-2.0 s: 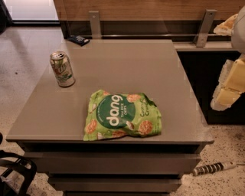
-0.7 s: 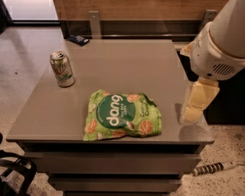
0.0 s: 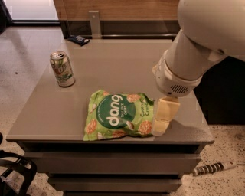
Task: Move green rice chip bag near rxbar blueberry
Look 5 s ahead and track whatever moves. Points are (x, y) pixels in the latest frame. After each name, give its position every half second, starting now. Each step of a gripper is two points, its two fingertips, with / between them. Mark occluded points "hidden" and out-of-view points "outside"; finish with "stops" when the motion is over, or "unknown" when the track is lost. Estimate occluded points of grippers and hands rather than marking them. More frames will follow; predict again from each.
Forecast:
green rice chip bag: (122, 116) (122, 116) (122, 116) (122, 115) (122, 115) (122, 115) (122, 114) (122, 114) (126, 102) (133, 83) (141, 59)
robot gripper: (156, 133)/(153, 71) (146, 137)/(143, 76) (136, 140)/(133, 81) (132, 141)/(130, 88) (131, 135)/(129, 95) (130, 132)/(129, 98) (130, 131)/(129, 98) (130, 128)/(129, 98) (134, 113)/(132, 86) (139, 92)/(138, 67) (148, 69)/(147, 42)

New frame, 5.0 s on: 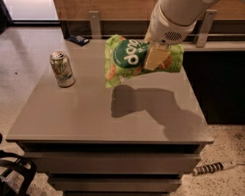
green rice chip bag: (141, 59) (142, 39) (136, 35) (123, 24) (116, 20) (114, 20) (114, 20) (114, 20) (112, 23) (111, 28) (109, 33)
robot gripper: (148, 69)/(147, 42) (149, 51)/(147, 24) (142, 46)/(140, 18) (131, 34)/(128, 9) (124, 29)/(121, 7) (120, 28)/(118, 8) (118, 28)/(116, 10) (117, 28)/(116, 10) (116, 31)/(114, 14) (115, 35)/(113, 18) (113, 39)/(111, 23)

